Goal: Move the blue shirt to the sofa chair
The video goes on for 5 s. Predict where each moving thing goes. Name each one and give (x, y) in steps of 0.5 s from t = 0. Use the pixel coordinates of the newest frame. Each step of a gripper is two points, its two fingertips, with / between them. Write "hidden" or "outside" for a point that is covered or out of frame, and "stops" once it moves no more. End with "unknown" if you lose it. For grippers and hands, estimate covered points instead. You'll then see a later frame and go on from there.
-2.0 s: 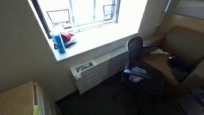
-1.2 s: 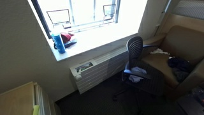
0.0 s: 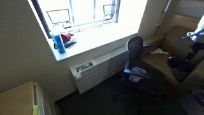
gripper: (191, 57)/(187, 62) (171, 72)/(168, 78) (168, 74)/(164, 80) (156, 72)/(149, 75) (149, 72)/(142, 74) (151, 68)/(143, 67) (149, 63)/(142, 60) (147, 67)/(141, 64) (146, 75)/(139, 72) (143, 75)/(137, 71) (143, 74)/(137, 70)

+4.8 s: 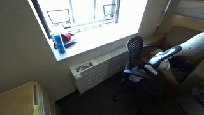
blue shirt: (137, 74) (137, 74) (137, 74) (137, 74) (137, 74) (139, 72) (141, 66) (152, 53) (160, 46) (169, 46) (185, 45)
gripper: (143, 75)/(138, 70) (143, 75)/(137, 71) (142, 74)/(137, 70) (142, 75)/(138, 72) (140, 75)/(140, 74) (143, 68)/(143, 68) (149, 52)/(148, 52) (160, 36)/(159, 35) (171, 28)/(171, 28) (184, 23)/(183, 22) outside

